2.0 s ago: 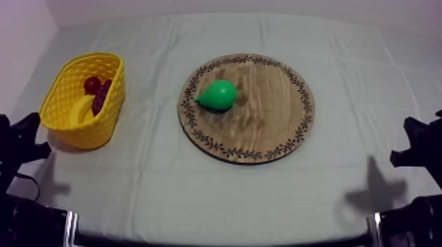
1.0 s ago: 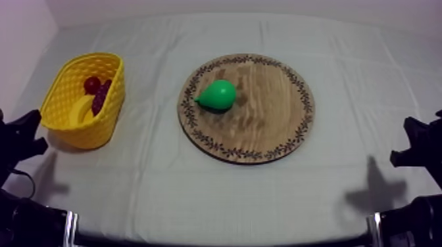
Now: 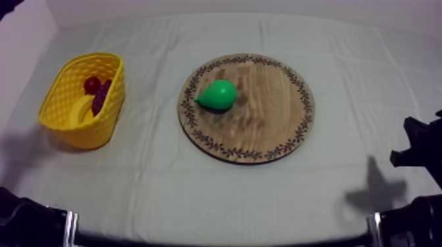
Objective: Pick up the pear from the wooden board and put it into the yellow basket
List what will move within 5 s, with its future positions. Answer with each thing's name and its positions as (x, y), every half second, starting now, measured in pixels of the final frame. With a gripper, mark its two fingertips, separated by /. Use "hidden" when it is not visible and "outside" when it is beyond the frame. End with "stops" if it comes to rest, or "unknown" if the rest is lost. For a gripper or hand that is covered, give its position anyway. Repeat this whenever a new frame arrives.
robot's left gripper: outside outside outside outside (203, 9)/(203, 9) outside/(205, 32) (174, 22)/(199, 60) (185, 56)/(207, 92) (201, 76)/(223, 111) (209, 80)/(230, 112) (209, 84)/(227, 113)

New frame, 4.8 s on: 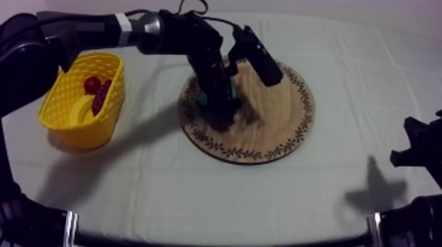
green toy pear: (218, 97) (214, 86) (211, 76) (165, 54) (131, 47) (105, 51) (79, 54) (69, 66) (71, 85) (79, 106) (86, 119)
robot's left gripper: (209, 82)/(230, 114) (210, 85)/(225, 108) (203, 72)/(220, 94) (165, 49)/(187, 71) (115, 41)/(142, 61) (91, 19)/(121, 27) (66, 40)/(94, 44) (62, 79)/(89, 84) (63, 91)/(90, 97) (57, 86)/(97, 93) (55, 59)/(80, 59)

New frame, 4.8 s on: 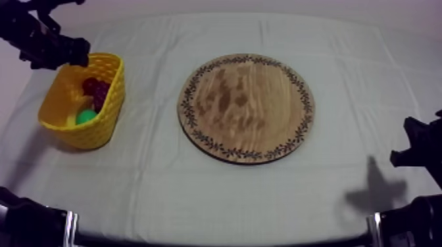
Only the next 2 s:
robot's left gripper: (57, 68)/(91, 69) (46, 50)/(52, 49) (19, 54)/(19, 54) (30, 102)/(30, 102) (37, 115)/(37, 115)

